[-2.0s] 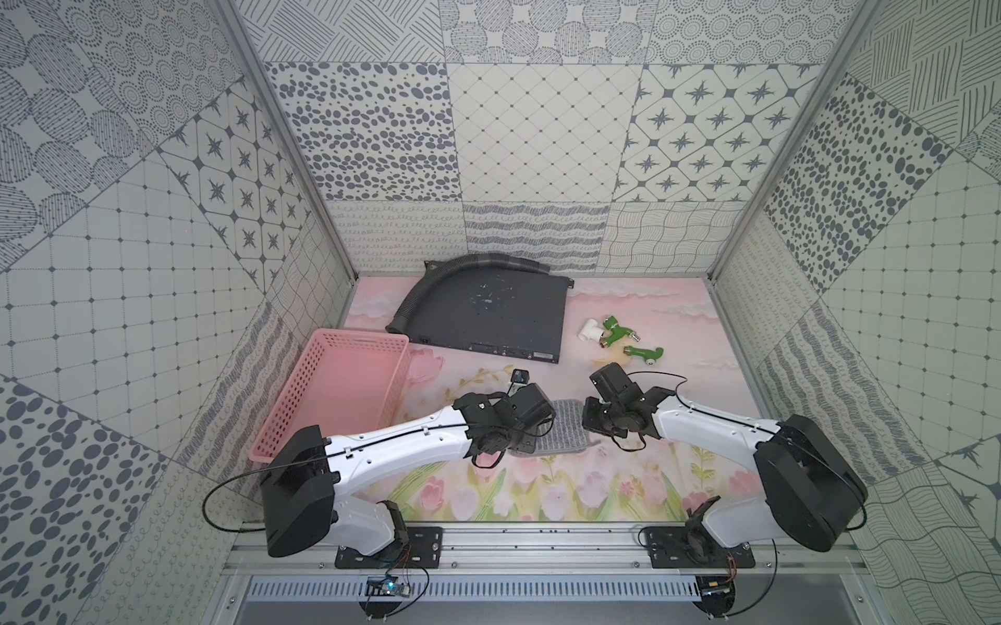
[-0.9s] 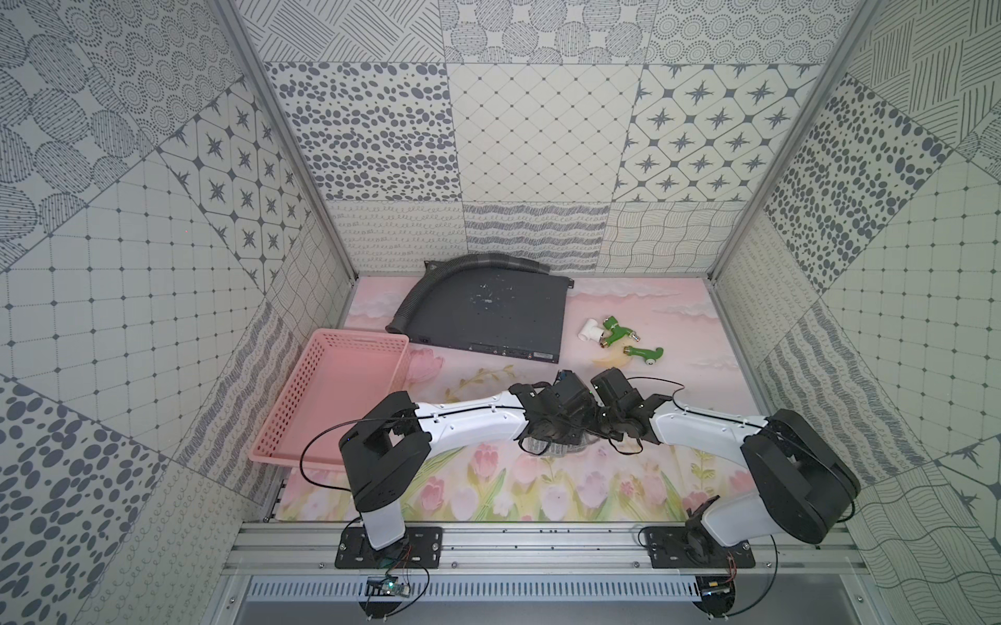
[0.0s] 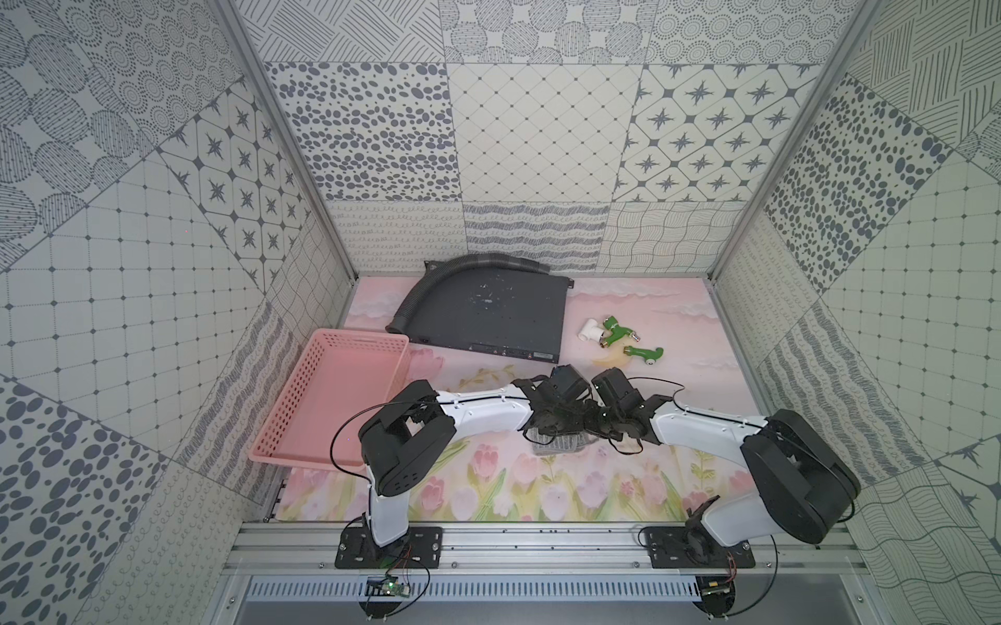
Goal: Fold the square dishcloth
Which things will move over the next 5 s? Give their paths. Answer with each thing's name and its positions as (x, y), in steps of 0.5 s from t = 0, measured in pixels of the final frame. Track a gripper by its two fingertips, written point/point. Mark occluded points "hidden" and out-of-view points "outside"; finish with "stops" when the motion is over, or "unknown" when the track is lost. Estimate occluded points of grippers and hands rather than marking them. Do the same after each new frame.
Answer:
robot's left gripper: (575, 427)/(582, 426) (578, 419)/(589, 418) (570, 412)/(579, 410) (545, 417)/(553, 415) (541, 424)/(549, 423) (541, 432)/(548, 431) (540, 435)/(547, 434) (542, 435)/(548, 433) (543, 435)/(549, 434) (545, 432)/(552, 431) (554, 441)/(559, 439)

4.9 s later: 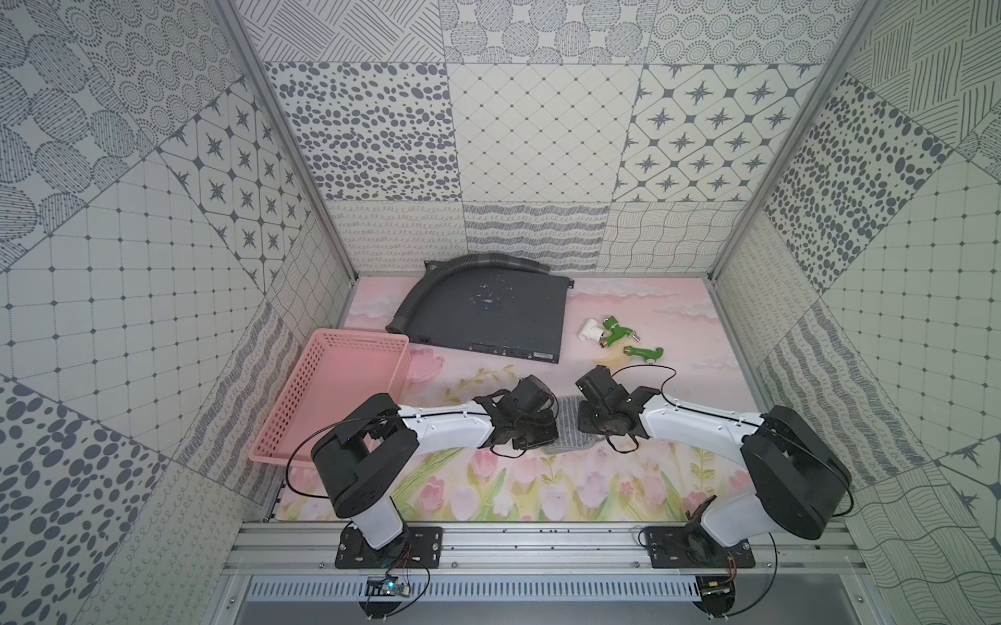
grey striped dishcloth: (571, 423) (576, 423) (576, 423) (574, 424) (572, 425) (569, 423) (556, 412) (550, 407) stops
robot's left gripper: (553, 438)/(558, 436) (560, 443)/(565, 441) (561, 443)/(566, 441) (564, 429)/(570, 427) (564, 411)/(569, 410) (552, 411)/(557, 409) (545, 391)/(550, 390) (537, 387)/(551, 383) (516, 386)/(541, 380) (479, 388)/(515, 379) (448, 391)/(486, 383)
robot's right gripper: (585, 420)/(590, 421) (583, 419)/(590, 420) (589, 439)/(595, 440) (589, 434)/(597, 435) (580, 403)/(586, 403) (581, 401)/(586, 402) (572, 397)/(577, 398) (572, 388)/(581, 390) (580, 374)/(607, 378) (617, 362)/(655, 370) (643, 362)/(683, 369)

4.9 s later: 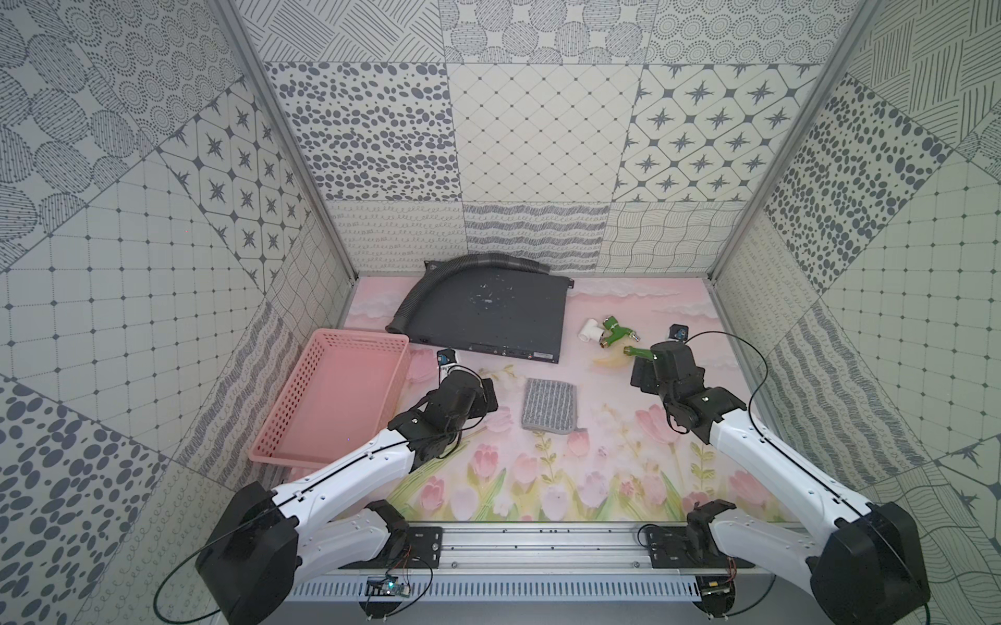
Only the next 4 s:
robot's left gripper: (453, 391)/(491, 383) (422, 393)/(459, 382) (417, 382)/(453, 372) (422, 376)/(459, 373) (433, 379)/(468, 384) (430, 374)/(464, 380) (424, 365)/(458, 367) stops

